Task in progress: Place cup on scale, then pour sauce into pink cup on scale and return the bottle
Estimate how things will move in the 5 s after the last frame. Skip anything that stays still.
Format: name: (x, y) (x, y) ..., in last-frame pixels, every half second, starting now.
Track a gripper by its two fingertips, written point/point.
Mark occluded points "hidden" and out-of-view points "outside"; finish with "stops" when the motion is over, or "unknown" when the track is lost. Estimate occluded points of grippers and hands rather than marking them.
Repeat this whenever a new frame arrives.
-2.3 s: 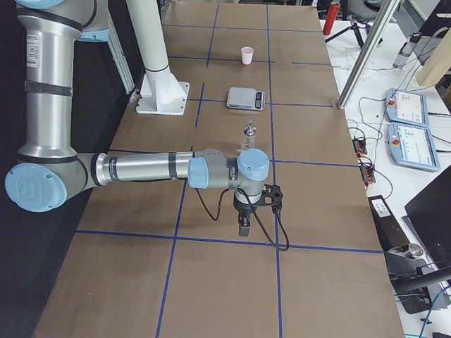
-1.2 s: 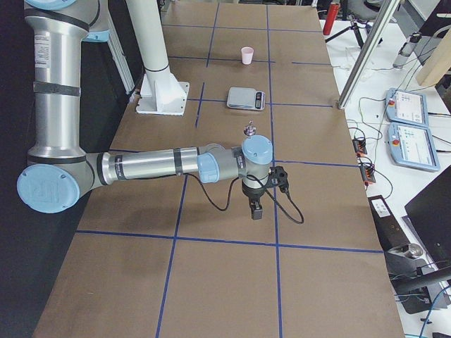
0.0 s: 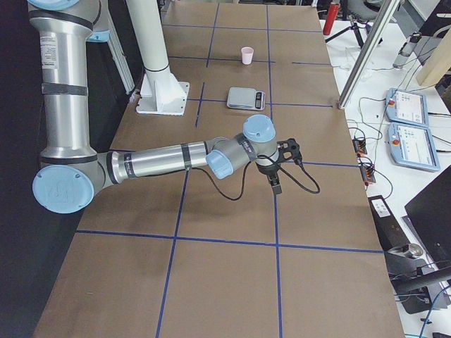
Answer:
pink cup: (247, 56) (247, 56) (247, 56) (247, 56) (247, 56) (247, 56) (248, 55) (249, 54) (251, 65) (253, 78) (255, 89)
robot's left gripper: outside/(260, 2) (265, 9)/(260, 14) (257, 30)/(256, 33) (250, 45)/(249, 48) (249, 48)/(249, 51) (249, 50)/(249, 52) (248, 51)/(248, 52) (248, 51)/(248, 51) (252, 53)/(252, 54) (253, 72)/(253, 72) (253, 84)/(254, 84)

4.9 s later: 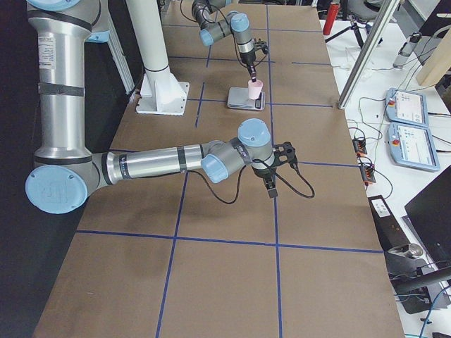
pink cup: (255, 89) (252, 87) (247, 88) (241, 89) stops
robot's left gripper: (254, 84)/(254, 84) (251, 83)/(251, 83) (244, 83)/(244, 83) (242, 84)/(242, 85) (240, 75)/(241, 82) (246, 52)/(243, 60) (265, 19)/(259, 27) outside outside outside outside
robot's right gripper: (267, 173)/(274, 194) (267, 173)/(273, 194) (266, 174)/(272, 195) (265, 175)/(272, 196) (265, 175)/(272, 196) (266, 172)/(273, 192) (266, 154)/(272, 175) (257, 118)/(259, 138) (237, 100)/(236, 117) (223, 109)/(222, 123) (228, 125)/(227, 138)

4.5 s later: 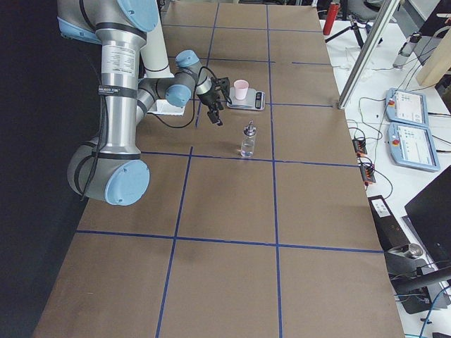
clear glass sauce bottle with metal spout: (248, 141) (248, 141) (248, 141) (248, 141) (248, 141) (248, 141) (248, 141) (248, 141) (250, 137) (252, 130) (253, 120)
robot's right gripper: (222, 109)/(222, 124) (228, 125)/(228, 139) (235, 133)/(235, 147) (241, 132)/(241, 146) (247, 132)/(247, 146) (250, 134)/(249, 147) (250, 138)/(250, 151) (250, 138)/(250, 151) (252, 139)/(252, 148) (255, 128)/(256, 137) (262, 115)/(266, 122)

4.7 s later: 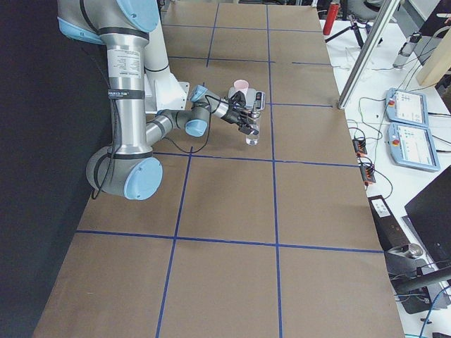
clear glass sauce bottle with metal spout: (253, 128) (253, 117) (252, 105) (252, 101) (252, 102) (252, 99) (253, 97) (254, 95) stops
robot's right gripper: (257, 123)/(259, 131) (263, 114)/(267, 120) (259, 108)/(264, 110) (253, 104)/(257, 99) (253, 104)/(256, 95) (255, 103)/(258, 93) (256, 100)/(259, 89) stops

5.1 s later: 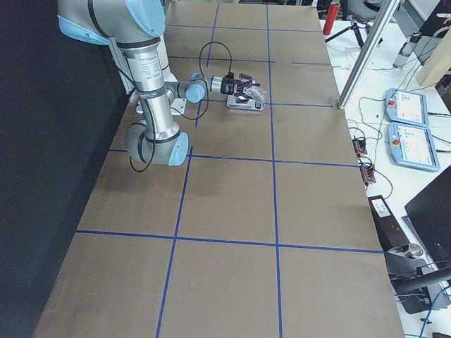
clear glass sauce bottle with metal spout: (255, 94) (255, 94) (255, 94) (255, 93) (255, 92) (253, 89) (251, 93) (250, 103) (250, 114) (249, 125) (247, 130)
robot's right gripper: (258, 98)/(260, 86) (258, 99)/(260, 86) (258, 99)/(260, 87) (258, 98)/(260, 86) (258, 97)/(261, 86) (257, 97)/(260, 90) (254, 93)/(258, 94) (253, 97)/(256, 103) (251, 113)/(254, 120) (251, 127)/(251, 136) (249, 134)/(250, 144)

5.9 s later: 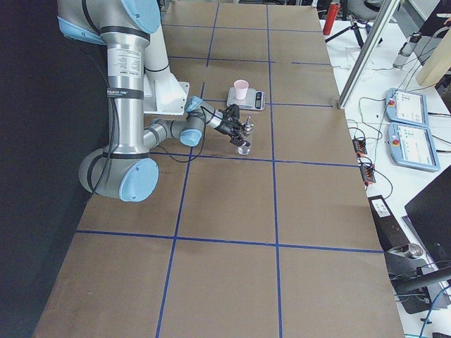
robot's right gripper: (249, 136)/(249, 145) (249, 135)/(249, 145) (248, 133)/(248, 146) (247, 133)/(247, 147) (239, 133)/(239, 146) (232, 134)/(234, 148) (240, 153)/(243, 167) (251, 179)/(259, 196) (259, 190)/(268, 213) (253, 198)/(254, 223) (241, 208)/(241, 234)

